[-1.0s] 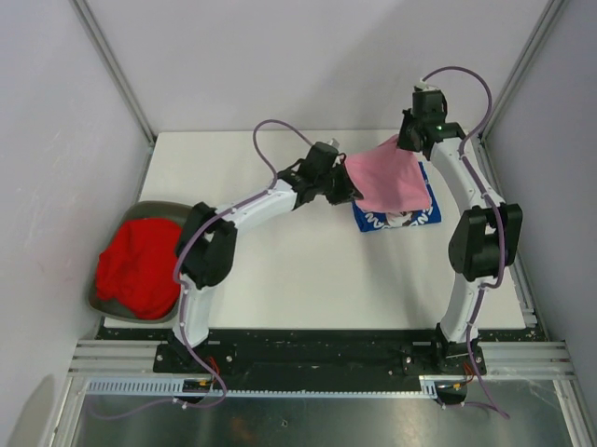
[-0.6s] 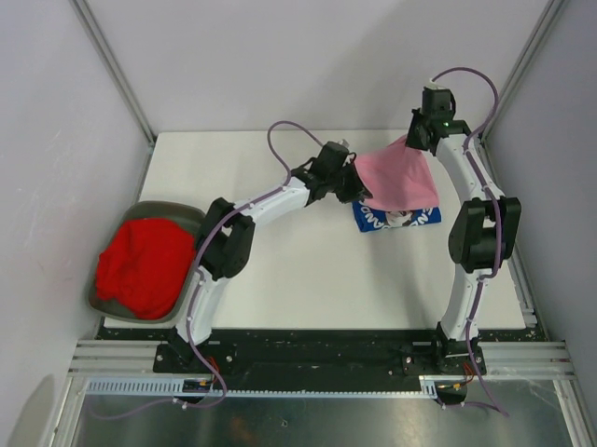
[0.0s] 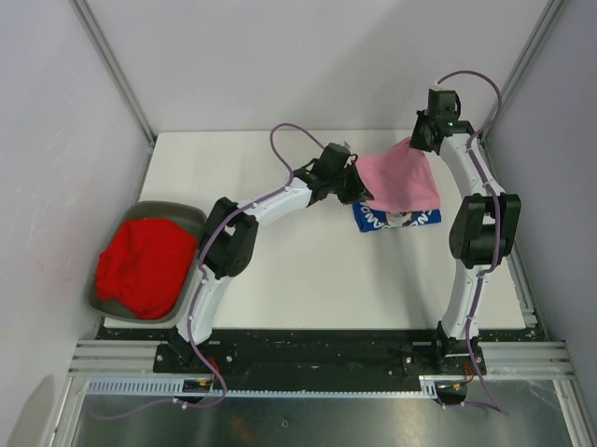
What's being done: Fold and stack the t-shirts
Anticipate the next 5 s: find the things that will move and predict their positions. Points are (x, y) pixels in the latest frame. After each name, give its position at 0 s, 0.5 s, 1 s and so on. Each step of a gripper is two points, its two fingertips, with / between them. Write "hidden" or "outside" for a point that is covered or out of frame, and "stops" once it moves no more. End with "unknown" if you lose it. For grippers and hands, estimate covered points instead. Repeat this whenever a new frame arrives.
pink folded t-shirt: (398, 179) (393, 187) (392, 189) (392, 189) (392, 189) (392, 189) (393, 187) (401, 177) (416, 161) (425, 151) (426, 148)
blue printed folded t-shirt: (394, 198) (394, 198) (394, 198) (394, 198) (394, 198) (394, 198) (395, 196) (403, 185) (418, 170) (427, 160) (428, 157)
robot's left gripper: (373, 199)/(373, 199) (356, 225)/(367, 220) (348, 229)/(357, 225) (316, 238)/(326, 234) (294, 239)/(304, 235) stops
robot's right gripper: (415, 145)/(415, 145) (412, 140)/(426, 144) (383, 187)/(394, 190) (350, 204)/(361, 207) (337, 213)/(349, 218) (338, 218)/(356, 232) (358, 212)/(374, 227) (367, 200)/(381, 214) (394, 182)/(405, 197) (395, 169)/(406, 183) (396, 163)/(407, 181)

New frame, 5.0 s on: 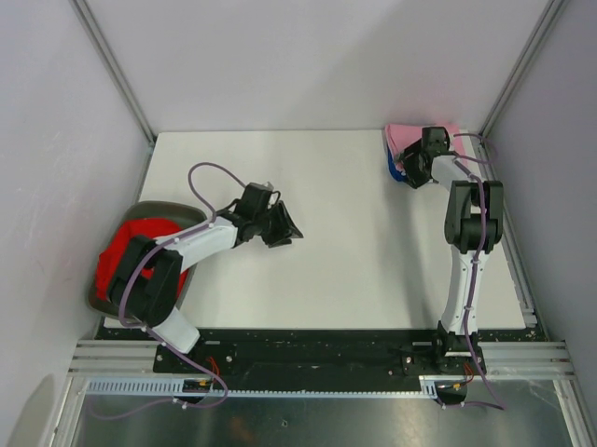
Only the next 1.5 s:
robot's left gripper: (291, 240)/(301, 235) (274, 231)/(284, 225) (236, 242)/(249, 236) (233, 249)/(247, 245)
robot's right gripper: (396, 163)/(407, 181) (390, 168)/(405, 187) (333, 194)/(360, 204) (331, 211)/(361, 218)

